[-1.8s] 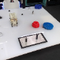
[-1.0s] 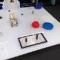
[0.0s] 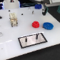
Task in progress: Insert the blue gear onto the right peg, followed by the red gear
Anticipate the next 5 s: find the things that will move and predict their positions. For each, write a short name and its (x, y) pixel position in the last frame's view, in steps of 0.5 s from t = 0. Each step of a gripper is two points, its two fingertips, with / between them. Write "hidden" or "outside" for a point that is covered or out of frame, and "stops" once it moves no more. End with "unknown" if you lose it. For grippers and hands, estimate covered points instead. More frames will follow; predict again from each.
blue gear: (48, 26) (48, 26) (48, 26) (48, 26) (49, 26) (51, 25) (53, 22) (51, 21) (44, 24) (39, 28) (37, 31)
gripper: (44, 13)/(59, 12) (43, 21)/(59, 20) (42, 27)/(57, 26) (41, 31)/(55, 29) (41, 31)/(55, 29) (44, 29)/(54, 28) (47, 24)/(58, 22) (43, 22)/(56, 21) (34, 26)/(48, 24) (27, 31)/(41, 29) (25, 33)/(40, 32)

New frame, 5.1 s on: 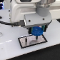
blue gear: (37, 31) (38, 33) (38, 34) (39, 34) (39, 34) (40, 34) (38, 36) (38, 38) (37, 38) stops
gripper: (25, 34)/(40, 33) (26, 37)/(40, 35) (27, 35)/(42, 33) (27, 37)/(41, 36) (28, 39)/(42, 37) (28, 37)/(43, 35) (27, 39)/(41, 37) (26, 43)/(39, 42) (26, 42)/(42, 40) (25, 33)/(45, 31) (26, 27)/(44, 25)

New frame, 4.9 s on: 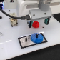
red gear: (36, 25) (36, 25) (36, 25) (36, 25) (37, 24) (39, 22) (41, 22) (42, 25) (42, 30) (41, 33) (40, 32)
gripper: (26, 28)/(44, 26) (26, 26)/(42, 25) (25, 28)/(40, 26) (26, 28)/(38, 26) (29, 27)/(36, 26) (31, 23)/(39, 22) (34, 23)/(42, 22) (34, 26)/(43, 25) (34, 33)/(44, 32) (31, 36)/(41, 35) (31, 36)/(41, 35)

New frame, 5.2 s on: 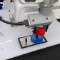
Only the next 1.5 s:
red gear: (41, 31) (39, 32) (38, 34) (38, 35)
gripper: (31, 34)/(41, 33) (29, 34)/(39, 33) (28, 37)/(38, 36) (28, 40)/(37, 39)

